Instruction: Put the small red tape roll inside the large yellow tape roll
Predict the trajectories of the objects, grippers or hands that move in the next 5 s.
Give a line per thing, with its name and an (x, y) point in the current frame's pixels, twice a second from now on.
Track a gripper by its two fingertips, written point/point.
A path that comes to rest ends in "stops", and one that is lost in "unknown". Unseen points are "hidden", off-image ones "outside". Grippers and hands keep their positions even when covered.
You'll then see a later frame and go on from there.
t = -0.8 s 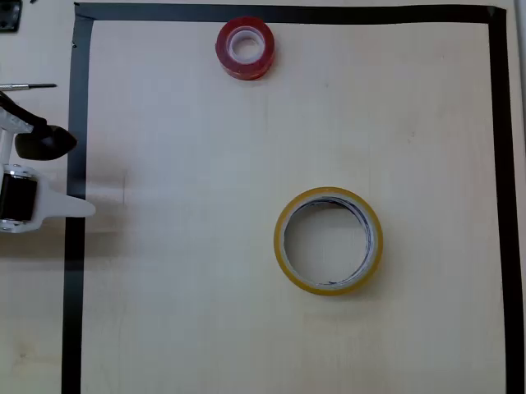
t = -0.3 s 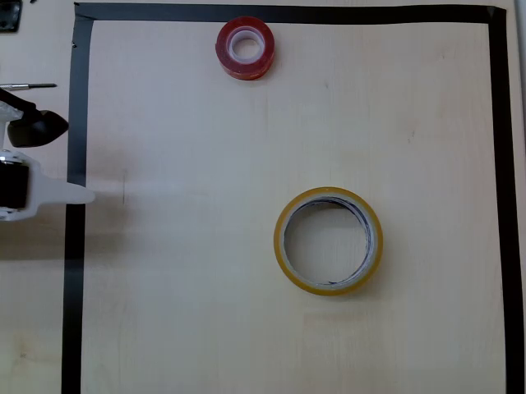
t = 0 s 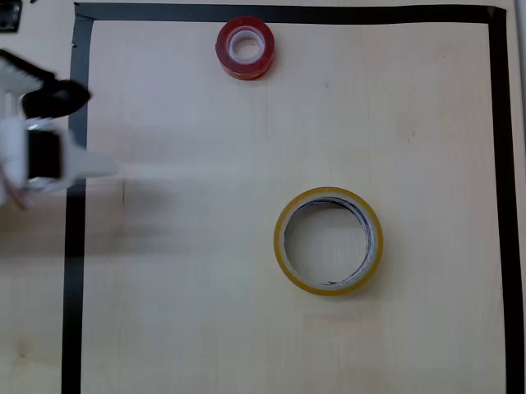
small red tape roll: (245, 48) (245, 48) (245, 48) (245, 48) (245, 48) (249, 49) (258, 52) (256, 53) (253, 55) (287, 104) (329, 203)
gripper: (113, 171)/(113, 171) (189, 101)/(189, 100) (202, 49)/(202, 49) (186, 40)/(201, 33) (210, 31)/(228, 22) (256, 49)/(275, 43) (275, 35)/(305, 22) (268, 54)/(301, 43) (269, 55)/(279, 52) (300, 89)/(311, 87) (348, 216)/(359, 218)

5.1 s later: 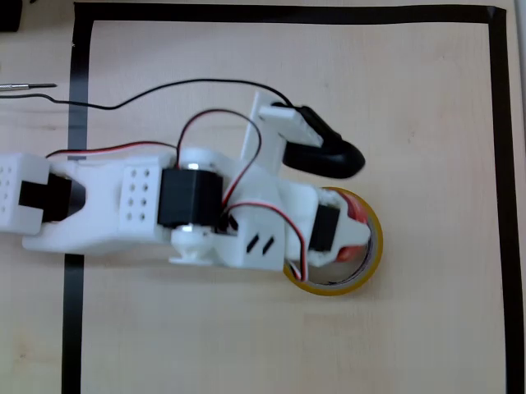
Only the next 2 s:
small red tape roll: (337, 225) (343, 240) (341, 245) (335, 244) (329, 244)
gripper: (352, 230)/(363, 232) (360, 257)/(371, 261) (348, 236)/(378, 243) (284, 206)/(284, 206) (124, 183)/(124, 183)

